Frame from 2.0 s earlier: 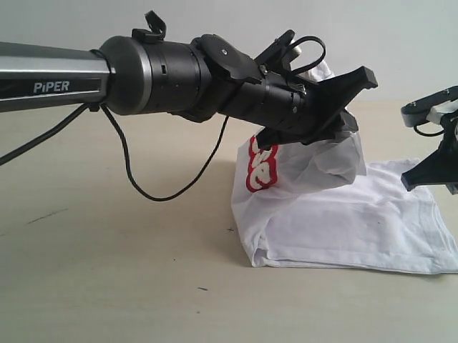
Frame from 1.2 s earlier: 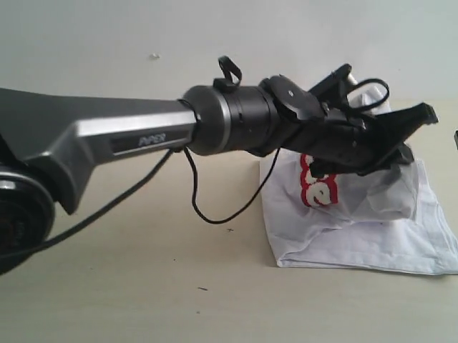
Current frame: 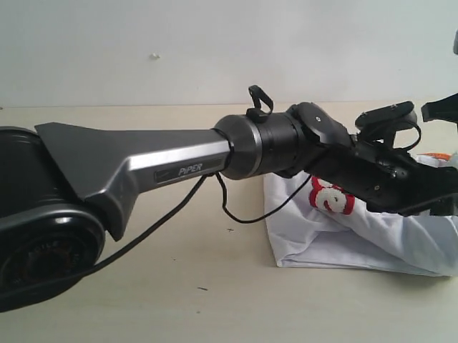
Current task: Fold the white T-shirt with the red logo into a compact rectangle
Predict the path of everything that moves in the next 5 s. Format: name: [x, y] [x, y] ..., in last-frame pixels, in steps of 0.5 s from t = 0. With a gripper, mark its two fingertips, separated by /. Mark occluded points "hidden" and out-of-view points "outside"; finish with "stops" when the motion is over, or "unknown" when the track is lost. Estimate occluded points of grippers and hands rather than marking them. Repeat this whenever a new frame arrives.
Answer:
white T-shirt with red logo: [361, 216] [361, 214] [364, 215] [363, 217] [359, 222] [338, 240] [316, 259] [312, 264] [301, 279] [288, 277] [288, 277]
robot's left gripper: [419, 208]/outside [319, 182]/[357, 194] [282, 223]/[312, 243] [289, 243]/[292, 245] [276, 230]/[279, 233] [234, 266]/[236, 268] [213, 282]/[215, 285] [214, 284]/[215, 287] outside [164, 263]/[189, 307] [238, 247]/[278, 256]
robot's right gripper: outside [453, 124]/[453, 124] [423, 153]/[423, 153] [396, 172]/[397, 172] [388, 195]/[388, 195] [388, 197]/[388, 197] [345, 174]/[346, 174] [326, 211]/[326, 211] [326, 189]/[326, 189] [326, 160]/[326, 160] [311, 192]/[312, 192]

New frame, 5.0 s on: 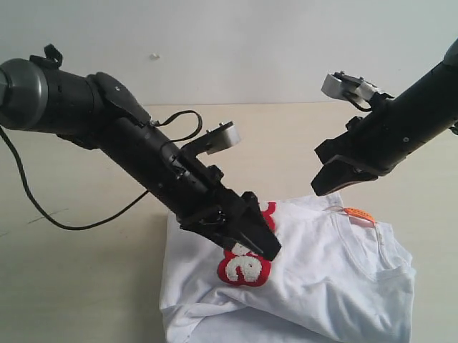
white T-shirt with red logo: [288, 277] [288, 277] [288, 277] [288, 277] [288, 277] [257, 262] [218, 242] [208, 237] [198, 228] [190, 212] [188, 209]
robot's left gripper: [238, 247]/[278, 256] [266, 264]/[308, 266] [228, 206]/[255, 185] [217, 201]/[237, 178] [245, 275]/[246, 275] [219, 248]/[220, 248] [166, 214]/[167, 213] [164, 214]/[165, 214] [157, 216]/[158, 216] [137, 199]/[138, 199] [127, 195]/[150, 191]
robot's right gripper: [311, 192]/[312, 192] [311, 196]/[311, 196] [291, 192]/[291, 192] [325, 162]/[325, 162] [333, 168]/[333, 168] [333, 166]/[333, 166] [320, 179]/[321, 179] [272, 236]/[272, 236] [261, 218]/[261, 218] [267, 197]/[267, 197] [268, 195]/[268, 194]

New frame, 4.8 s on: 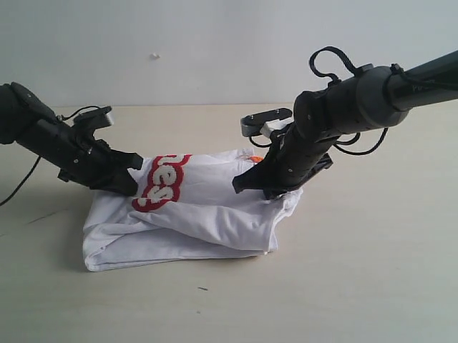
robot's left gripper: [132, 193]/[135, 192] [120, 185]/[149, 181] [113, 142]/[133, 138] [57, 96]/[58, 96] outside outside outside outside outside outside outside
robot's right gripper: [268, 195]/[268, 194] [270, 190]/[271, 190] [273, 140]/[273, 140] [315, 74]/[315, 74] [423, 70]/[423, 70] outside outside stops

